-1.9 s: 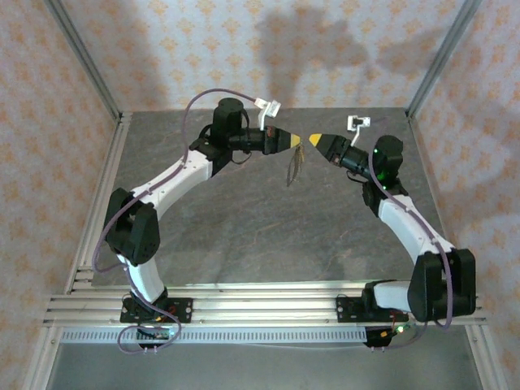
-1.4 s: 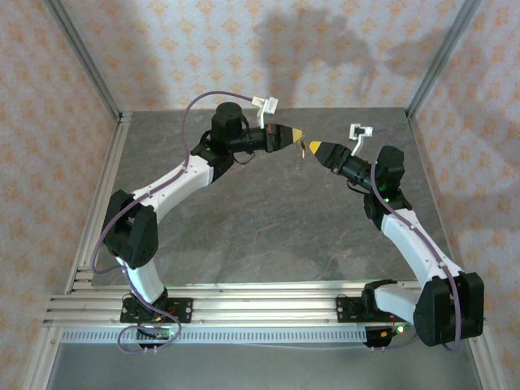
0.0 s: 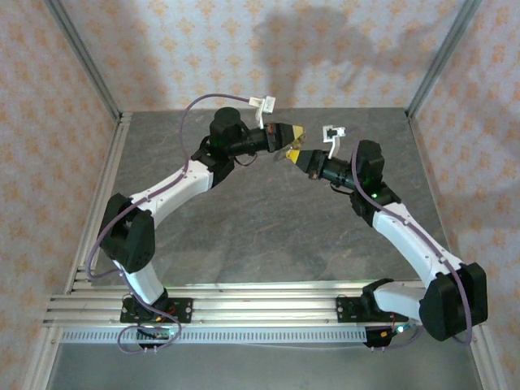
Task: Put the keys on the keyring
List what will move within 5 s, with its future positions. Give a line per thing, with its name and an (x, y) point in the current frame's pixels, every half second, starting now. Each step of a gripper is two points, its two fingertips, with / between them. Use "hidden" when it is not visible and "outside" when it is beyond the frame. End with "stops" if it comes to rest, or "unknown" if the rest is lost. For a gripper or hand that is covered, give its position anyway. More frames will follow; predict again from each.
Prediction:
robot's left gripper: (301, 129)/(301, 129) (299, 124)/(299, 124) (296, 122)/(296, 122) (297, 121)/(297, 121) (297, 118)/(297, 118) (296, 117)/(296, 117) (296, 118)/(297, 118) (294, 121)/(297, 120) (295, 119)/(296, 119) (295, 121)/(295, 121) (294, 123)/(295, 123)
robot's right gripper: (291, 154)/(291, 154) (291, 157)/(296, 157) (322, 127)/(324, 129) (311, 116)/(312, 120) (303, 116)/(303, 118) (301, 116)/(301, 116) (300, 117)/(300, 117) (300, 120)/(300, 120) (298, 123)/(298, 123) stops

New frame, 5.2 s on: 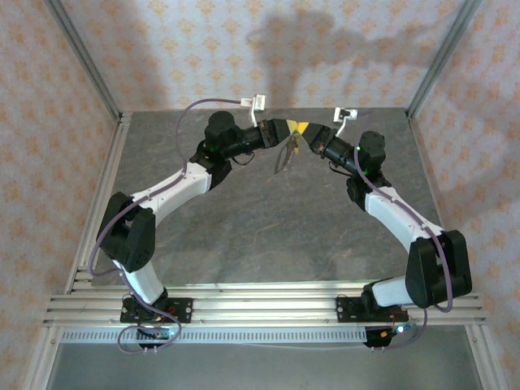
metal keyring plate with rings: (286, 154) (291, 154) (291, 154) (289, 153) (289, 152) (292, 143) (291, 146) stops
robot's right gripper: (298, 126)/(298, 126) (298, 125)/(298, 125) (313, 120)/(315, 125) (303, 142)/(308, 144) (294, 143)/(300, 145) (292, 146)/(292, 146) (282, 148)/(282, 148) (294, 155)/(300, 155) (314, 133)/(318, 136) (302, 119)/(303, 123) (297, 120)/(298, 122)

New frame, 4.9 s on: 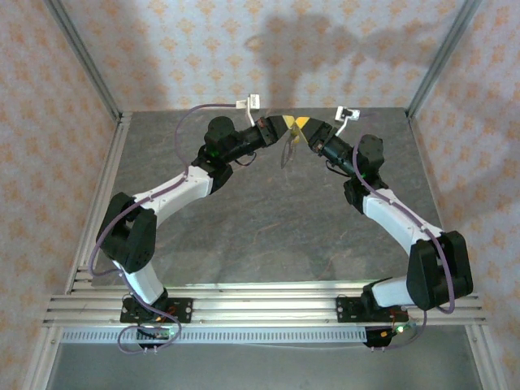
metal keyring plate with rings: (288, 149) (289, 149) (290, 149) (290, 150) (287, 154) (287, 157) (290, 159) (288, 160) (290, 160) (297, 161) (294, 150)
key with yellow tag: (296, 136) (296, 134) (296, 134) (297, 136) (297, 144) (295, 147) (296, 149) (296, 149) (298, 150) (305, 150) (301, 138)
robot's left gripper: (292, 119)/(292, 119) (292, 118)/(292, 118) (294, 119)/(294, 119) (293, 119)/(296, 117) (280, 117)/(286, 115) (282, 123)/(285, 123) (285, 129)/(287, 130) (292, 135)/(293, 135) (295, 134)/(295, 134) (300, 137)/(300, 137) (296, 125)/(296, 125)
robot's right gripper: (298, 120)/(298, 122) (296, 122)/(297, 123) (297, 124)/(297, 124) (296, 126)/(296, 126) (300, 129)/(300, 129) (296, 132)/(296, 132) (295, 135)/(295, 135) (296, 135)/(296, 135) (298, 134)/(298, 134) (303, 129)/(305, 131) (319, 132)/(322, 134)

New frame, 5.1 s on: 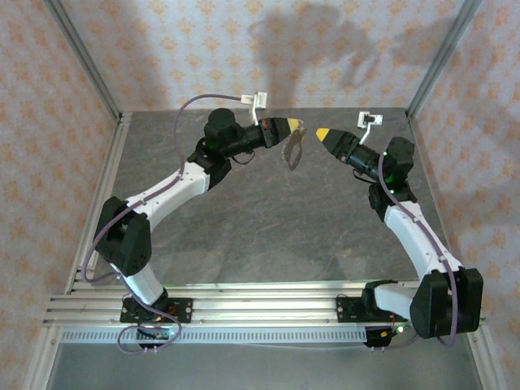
metal keyring plate with rings: (293, 149) (296, 137) (295, 134) (292, 131) (290, 129) (289, 135) (290, 143) (296, 148) (302, 152) (302, 153) (299, 157)
key with yellow tag: (300, 136) (301, 126) (297, 128) (293, 132) (288, 135) (291, 138) (299, 140) (304, 138) (307, 134) (309, 139) (313, 139)
robot's left gripper: (296, 122)/(296, 122) (296, 113)/(296, 113) (296, 112)/(296, 112) (295, 112)/(295, 112) (293, 112)/(293, 112) (292, 111)/(292, 111) (295, 119)/(295, 119) (297, 125)/(297, 125) (299, 126)/(299, 126) stops
robot's right gripper: (318, 131)/(321, 133) (308, 126)/(310, 127) (302, 123)/(302, 123) (296, 129)/(296, 129) (293, 128)/(293, 128) (291, 128)/(291, 128) (303, 132)/(303, 132) (311, 129)/(311, 129) (310, 125)/(310, 125) (312, 130)/(312, 130) (316, 130)/(316, 130)

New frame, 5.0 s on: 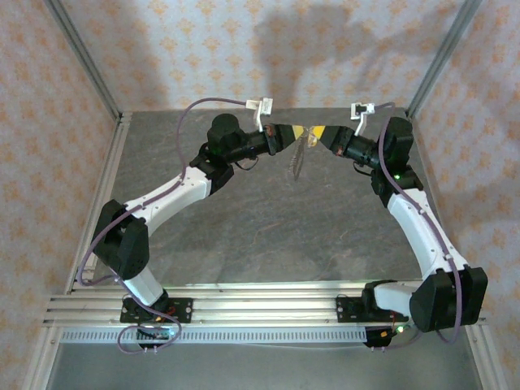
metal keyring plate with rings: (299, 157) (297, 158) (306, 154) (304, 155) (290, 159) (281, 162) (282, 174) (284, 180) stops
key with yellow tag: (313, 139) (309, 137) (316, 135) (313, 136) (301, 145) (292, 169) (292, 192) (292, 210) stops
robot's left gripper: (301, 129)/(301, 129) (301, 128)/(301, 128) (302, 128)/(302, 128) (281, 123)/(292, 121) (266, 121)/(279, 116) (264, 121)/(277, 116) (264, 128)/(278, 123) (253, 132)/(269, 129) (157, 151)/(186, 144) (146, 198)/(172, 191) (153, 188)/(179, 183)
robot's right gripper: (316, 130)/(316, 130) (311, 129)/(311, 129) (318, 127)/(318, 127) (318, 130)/(318, 130) (295, 126)/(295, 126) (295, 170)/(295, 170) (294, 189)/(294, 189) (304, 180)/(319, 192) (360, 151)/(387, 167) (363, 169)/(390, 180) (355, 183)/(383, 191)

